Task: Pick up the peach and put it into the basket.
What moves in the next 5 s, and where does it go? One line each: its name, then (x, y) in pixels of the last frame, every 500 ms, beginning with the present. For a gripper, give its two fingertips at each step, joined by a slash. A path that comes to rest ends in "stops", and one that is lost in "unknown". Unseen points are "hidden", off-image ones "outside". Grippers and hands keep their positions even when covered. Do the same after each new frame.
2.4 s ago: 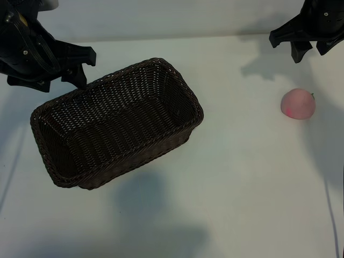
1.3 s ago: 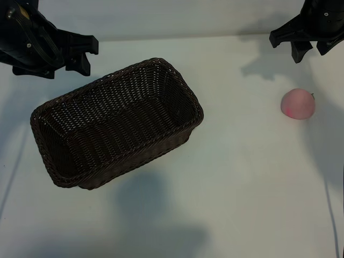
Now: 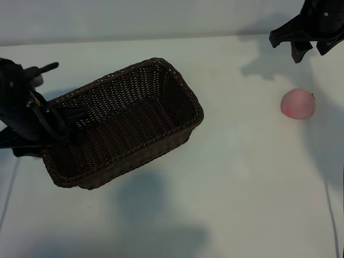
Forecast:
dark brown wicker basket: (117, 123) (121, 122) (127, 120) (135, 118) (140, 119) (146, 105) (166, 89) (177, 88) (183, 94) stops
robot's left gripper: (46, 152)/(73, 142) (54, 158)/(80, 149) (65, 156)/(75, 152) (72, 150)/(78, 148) (70, 136)/(74, 135) (82, 126)/(86, 124) (99, 94)/(102, 93) (128, 95)/(131, 94) (129, 101)/(133, 100) (107, 91)/(130, 86) (45, 54)/(74, 52)

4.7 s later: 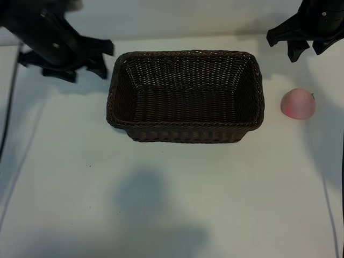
pink peach: (298, 104) (298, 104) (298, 104) (298, 104) (298, 105) (301, 95) (299, 64) (264, 60) (225, 71) (219, 79) (217, 82)
robot's left gripper: (83, 80)/(109, 77) (41, 55)/(71, 53) (41, 56)/(71, 54) (41, 56)/(71, 53) (41, 56)/(71, 53) (41, 55)/(71, 53) (41, 55)/(71, 53) (42, 55)/(72, 52) (46, 54)/(76, 50) (50, 59)/(79, 53) (56, 69)/(84, 64)
robot's right gripper: (292, 59)/(314, 52) (292, 59)/(315, 53) (310, 70)/(332, 68) (298, 85)/(318, 85) (292, 104)/(309, 103) (303, 100)/(305, 100) (313, 54)/(315, 54) (263, 56)/(265, 56) (224, 63)/(226, 62) (219, 76)/(221, 76) (217, 77)/(219, 76)

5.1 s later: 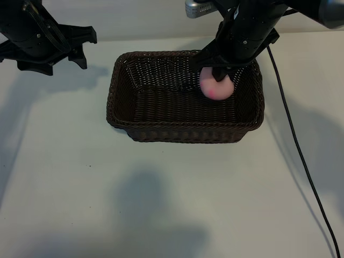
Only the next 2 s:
pink peach: (217, 83) (208, 109) stops
robot's right gripper: (216, 77)/(219, 76) (204, 88)/(224, 81) (229, 79)/(250, 73) (271, 67)/(294, 62) (275, 68)/(298, 63)

